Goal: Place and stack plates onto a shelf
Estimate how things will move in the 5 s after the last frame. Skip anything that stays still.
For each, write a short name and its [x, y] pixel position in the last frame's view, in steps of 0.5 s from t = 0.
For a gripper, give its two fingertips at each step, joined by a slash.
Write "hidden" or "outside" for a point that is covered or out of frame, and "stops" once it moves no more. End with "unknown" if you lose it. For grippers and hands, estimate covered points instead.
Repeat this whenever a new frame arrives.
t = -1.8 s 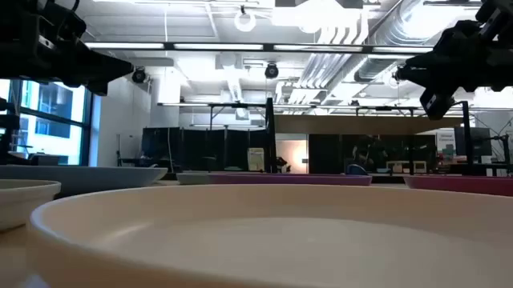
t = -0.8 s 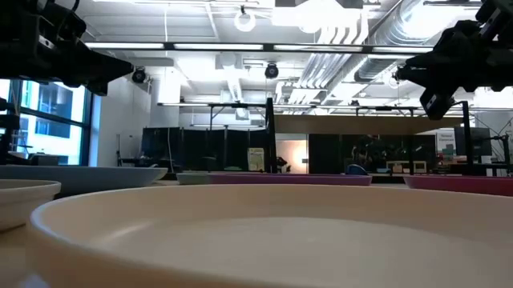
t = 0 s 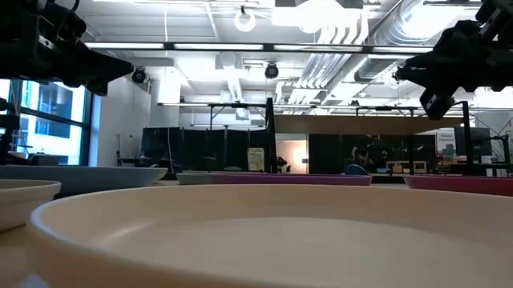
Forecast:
robot's left gripper: [132, 68]/[131, 67] [132, 68]/[131, 67] [132, 67]/[132, 66] [138, 54]/[137, 53] [137, 50]/[137, 49] [133, 28]/[132, 26] outside outside outside outside outside
robot's right gripper: [406, 65]/[402, 74] [406, 65]/[402, 74] [406, 65]/[402, 74] [406, 65]/[402, 73] [406, 61]/[402, 70] [409, 23]/[403, 33] outside outside outside/[406, 4] [436, 47]/[444, 65] [457, 66]/[469, 81]

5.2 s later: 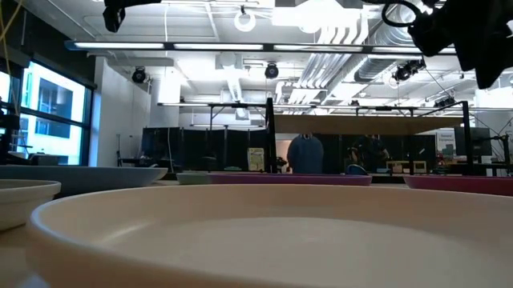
red plate: [489, 189] [489, 189] [489, 189] [489, 189] [490, 186] [493, 182] [492, 174] [487, 145] [468, 99] [424, 57] [387, 59]
robot's right gripper: [470, 72]/[486, 86] [497, 93]/outside [506, 134]/outside [507, 187]/outside [508, 211]/outside [510, 207]/[511, 206] [496, 175]/[496, 175] [482, 130]/[482, 130] [457, 50]/[457, 50] [393, 12]/[393, 12] [361, 38]/[361, 38]

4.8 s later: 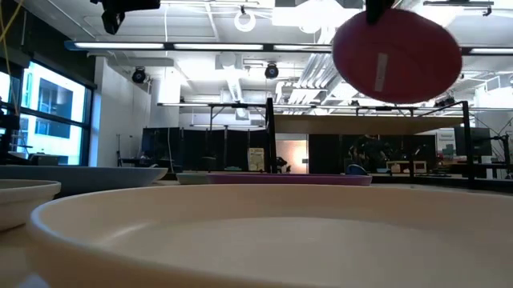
red plate: [397, 56] [373, 64] [371, 67] [388, 87] [395, 99] [398, 105] [399, 107] [399, 107] stops
robot's left gripper: [160, 5]/[160, 3] [160, 7]/[160, 5] [161, 10]/[161, 9] [160, 15]/[160, 13] stops
robot's right gripper: [371, 28]/[371, 28] [355, 43]/[355, 43] [357, 53]/[357, 53] [377, 77]/[377, 77] [386, 92]/[386, 92] [384, 101]/[384, 101] [385, 103]/[385, 103] [383, 104]/[383, 104] stops

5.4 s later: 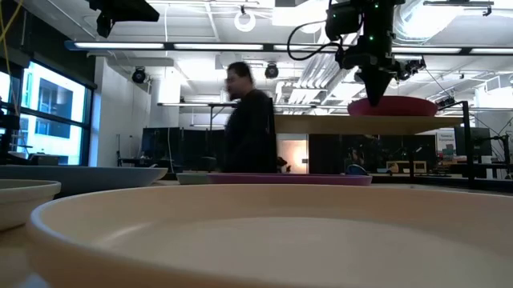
robot's left gripper: [159, 18]/[160, 17] [159, 18]/[160, 17] [159, 18]/[160, 17] [159, 18]/[160, 17] [159, 19]/[159, 18] [161, 19]/[161, 18] [168, 28]/[168, 26] [175, 38]/[176, 37] [190, 74]/[190, 73] [166, 104]/[167, 103] [139, 107]/[141, 100]
robot's right gripper: [374, 106]/[374, 106] [374, 106]/[374, 106] [379, 106]/[382, 106] [375, 104]/[379, 104] [353, 78]/[357, 79] [347, 61]/[351, 64] [339, 39]/[345, 43] [326, 19]/[332, 25] [326, 20]/[331, 25] [332, 25]/[338, 30] [336, 27]/[341, 31]

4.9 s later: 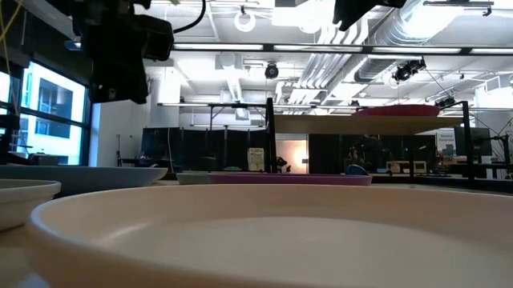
blue plate: [66, 180] [66, 180] [66, 179] [67, 171] [66, 169] [63, 180] [59, 180] [59, 180] [59, 179] [54, 158] [96, 132]
robot's left gripper: [145, 103]/[146, 98] [125, 140]/[131, 130] [117, 167]/[124, 159] [106, 197]/[113, 193] [88, 198]/[95, 194] [95, 179]/[100, 175] [88, 185]/[92, 183] [86, 192]/[89, 190] [80, 188]/[80, 188] [64, 145]/[64, 145] [88, 101]/[88, 101]

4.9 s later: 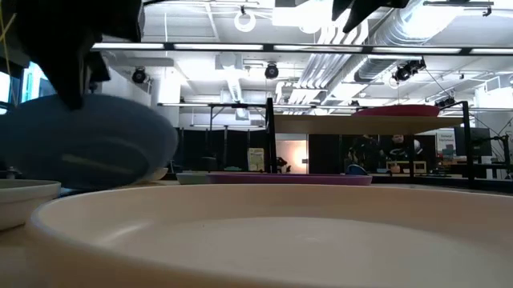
blue plate: [82, 142] [148, 96] [190, 65] [212, 52] [215, 49] [215, 50] [214, 55] [219, 60] [223, 65] [235, 63] [251, 56]
robot's left gripper: [79, 110]/[78, 110] [115, 71]/[115, 71] [142, 60]/[142, 60] [169, 53]/[168, 53] [169, 54]/[168, 54] [165, 55]/[165, 55] [161, 58]/[160, 59] [166, 68]/[166, 68] [166, 68]/[161, 69] [167, 62]/[154, 65] [177, 26]/[167, 27]
robot's right gripper: [334, 24]/[344, 33] [325, 21]/[337, 31] [307, 28]/[319, 38] [282, 35]/[294, 46] [269, 43]/[281, 53] [263, 52]/[275, 63] [264, 61]/[272, 67] [276, 69]/[277, 69] [276, 70]/[276, 70] [284, 74]/[284, 74] [310, 55]/[310, 55]

